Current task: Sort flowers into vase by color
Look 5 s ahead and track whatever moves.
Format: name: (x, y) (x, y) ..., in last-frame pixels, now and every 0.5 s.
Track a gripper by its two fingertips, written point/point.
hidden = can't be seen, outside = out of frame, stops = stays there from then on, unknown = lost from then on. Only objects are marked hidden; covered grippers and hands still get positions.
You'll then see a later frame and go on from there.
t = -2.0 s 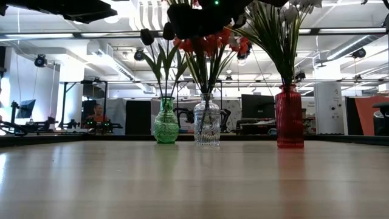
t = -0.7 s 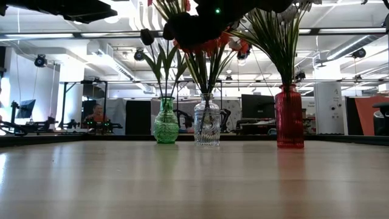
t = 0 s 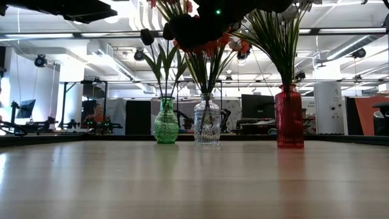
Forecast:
red glass vase: (289, 117) (289, 117) (290, 117) (290, 117) (292, 117) (292, 117) (296, 117) stops
robot's right gripper: (187, 42)/(187, 42) (189, 46)/(189, 45) (190, 46)/(194, 45) (192, 45)/(192, 45) (193, 44)/(193, 44) (194, 44)/(195, 44) (196, 45)/(196, 45) (198, 49)/(199, 49) (195, 49)/(201, 48) (192, 33)/(201, 32) (189, 23)/(198, 22)

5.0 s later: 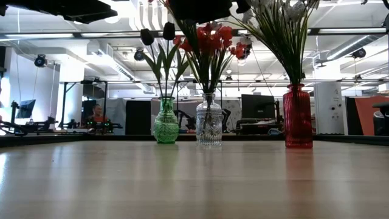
red flower bunch: (190, 41) (190, 41) (191, 42) (193, 45) (195, 48) (195, 50) (194, 57) stops
robot's right gripper: (189, 23)/(198, 22) (187, 26)/(197, 24) (188, 29)/(191, 29) (196, 29)/(196, 29) (199, 36)/(199, 36) (199, 39)/(199, 39) (198, 48)/(199, 48) (195, 44)/(197, 44) (186, 23)/(194, 23) (180, 8)/(189, 10) (187, 24)/(198, 23)

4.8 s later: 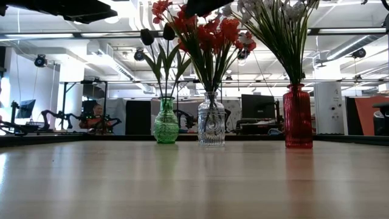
red flower bunch: (192, 57) (192, 57) (191, 58) (194, 59) (197, 60) (202, 62) stops
red flower bunch: (217, 66) (217, 66) (217, 66) (219, 68) (221, 68) (224, 70) stops
clear glass vase: (211, 120) (211, 120) (211, 120) (216, 121) (217, 121) (221, 121) stops
robot's right gripper: (188, 16)/(198, 15) (187, 38)/(196, 36) (190, 38)/(193, 37) (194, 42)/(195, 42) (198, 43)/(198, 43) (203, 52)/(203, 52) (203, 54)/(204, 54) (197, 42)/(203, 42) (193, 22)/(203, 23) outside/(205, 1) outside

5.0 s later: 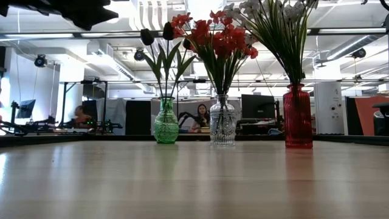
red glass vase: (297, 117) (297, 117) (297, 117) (297, 117) (298, 117) (300, 117) (304, 117) stops
white flower bunch: (283, 49) (283, 49) (283, 49) (283, 49) (289, 48) (294, 48) (297, 48) stops
robot's left gripper: (118, 16)/(112, 6) (120, 8)/outside outside outside (98, 5)/outside (89, 13)/(86, 4) (88, 12)/(84, 3) (86, 22)/(87, 14) (97, 38)/(98, 31) (105, 61)/(100, 55) (105, 60)/(100, 54)
robot's right gripper: outside outside outside outside outside outside outside outside outside outside outside/(339, 6)

